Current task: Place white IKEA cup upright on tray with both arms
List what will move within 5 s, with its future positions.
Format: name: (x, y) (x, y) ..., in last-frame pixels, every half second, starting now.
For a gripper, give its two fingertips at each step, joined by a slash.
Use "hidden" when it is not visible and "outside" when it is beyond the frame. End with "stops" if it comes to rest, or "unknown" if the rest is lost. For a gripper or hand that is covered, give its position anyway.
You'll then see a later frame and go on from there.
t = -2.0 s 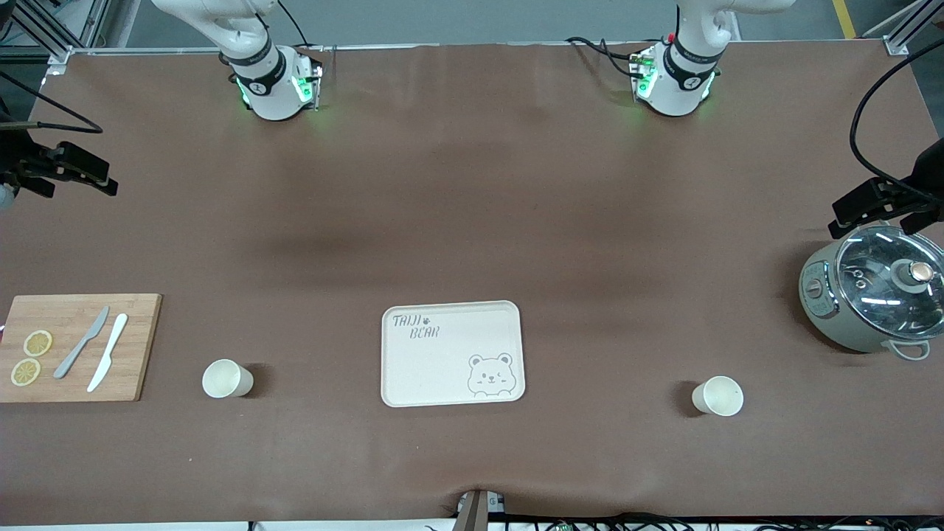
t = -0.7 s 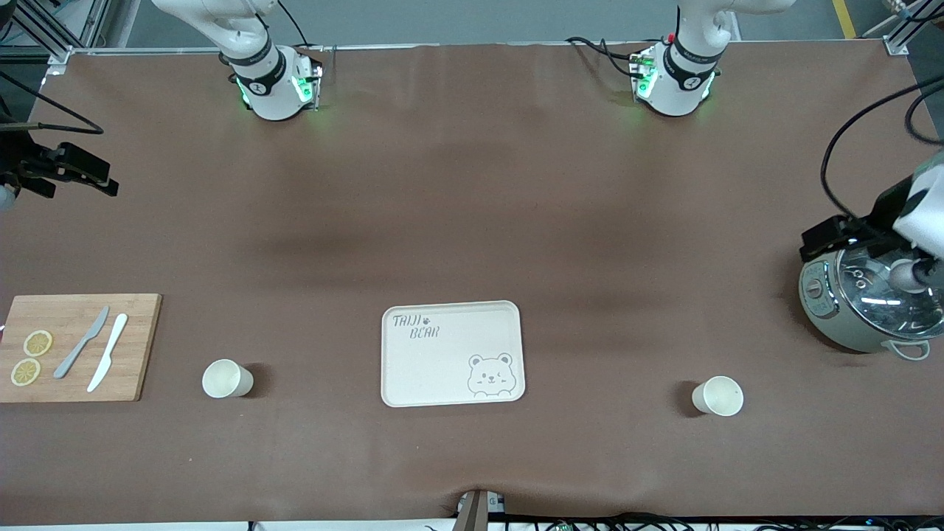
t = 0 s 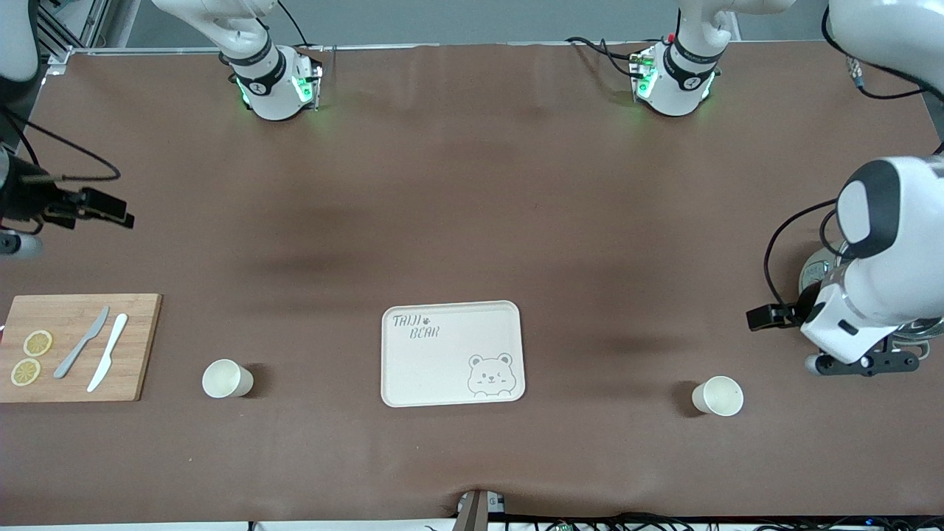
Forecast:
white cup: (717, 395) (717, 395) (717, 395) (717, 395) (717, 395) (720, 398) (731, 409) (722, 410) (673, 404) (599, 384) (540, 354)
robot's left gripper: (754, 326)/(806, 323) (746, 363)/(794, 358) (739, 384)/(784, 380) (726, 395)/(769, 390) (720, 397)/(746, 394) (732, 399)/(734, 399) (744, 412)/(746, 412) (737, 411)/(739, 411) (683, 403)/(685, 403) (609, 380)/(610, 380) (544, 350)/(546, 349)
robot's right gripper: (78, 225)/(131, 224) (115, 288)/(162, 287) (136, 319)/(180, 318) (156, 343)/(197, 343) (163, 355)/(203, 355) (178, 369)/(217, 369) (181, 376)/(220, 376) (186, 380)/(225, 379) (189, 380)/(227, 380) (193, 380)/(231, 379) (205, 381)/(227, 380)

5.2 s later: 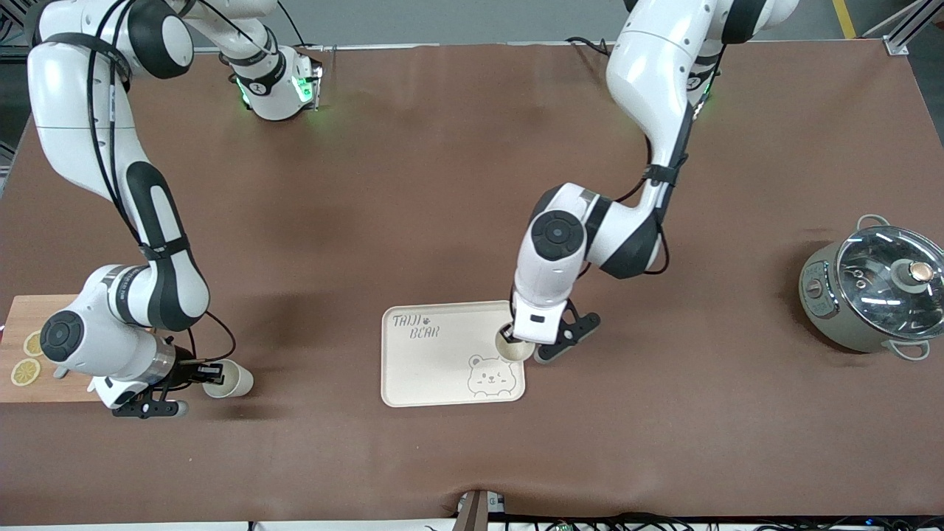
white cup: (515, 341) (505, 332) stops
white cup: (227, 379) (227, 379) (229, 379) (234, 380) (271, 375) (325, 366) (364, 355) (378, 355) (383, 358) (391, 358) (400, 357)
robot's left gripper: (525, 337)/(526, 336) (510, 325)/(511, 324) (508, 326)/(514, 322) (495, 339)/(525, 319) (540, 345)/(578, 320) (628, 332)/(673, 310) (698, 315)/(750, 303) (740, 294)/(796, 291) (787, 260)/(848, 260) (802, 232)/(864, 232) (804, 232)/(867, 232)
robot's right gripper: (212, 381)/(222, 380) (217, 381)/(218, 381) (217, 382)/(218, 382) (221, 381)/(222, 381) (251, 382)/(252, 382) (318, 365)/(320, 365) (354, 352)/(356, 353) (369, 353)/(370, 354) (372, 358)/(373, 358) (383, 356)/(384, 356) (389, 355)/(390, 355)

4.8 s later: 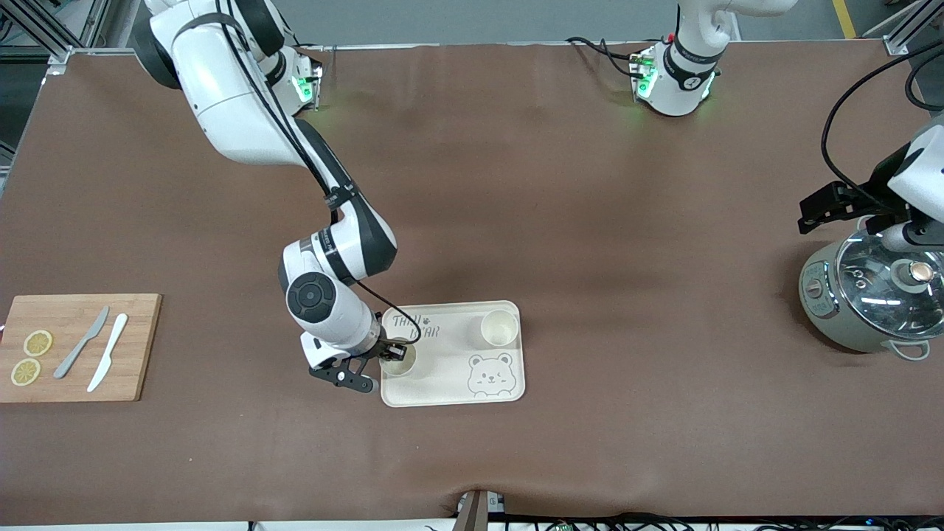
robot's left gripper: (803, 229)/(865, 230) (802, 236)/(865, 236) (812, 242)/(875, 242) (807, 243)/(868, 244) (818, 247)/(882, 248) (823, 249)/(888, 250) (825, 249)/(890, 250) (832, 250)/(897, 250) stops
robot's right gripper: (388, 355)/(389, 356) (391, 355)/(393, 356) (394, 354)/(395, 355) (395, 356)/(398, 356) (380, 350)/(410, 360) (375, 349)/(412, 361) (349, 326)/(391, 339) (264, 242)/(317, 253) (97, 200)/(157, 203) (40, 202)/(98, 204) (42, 203)/(101, 205)

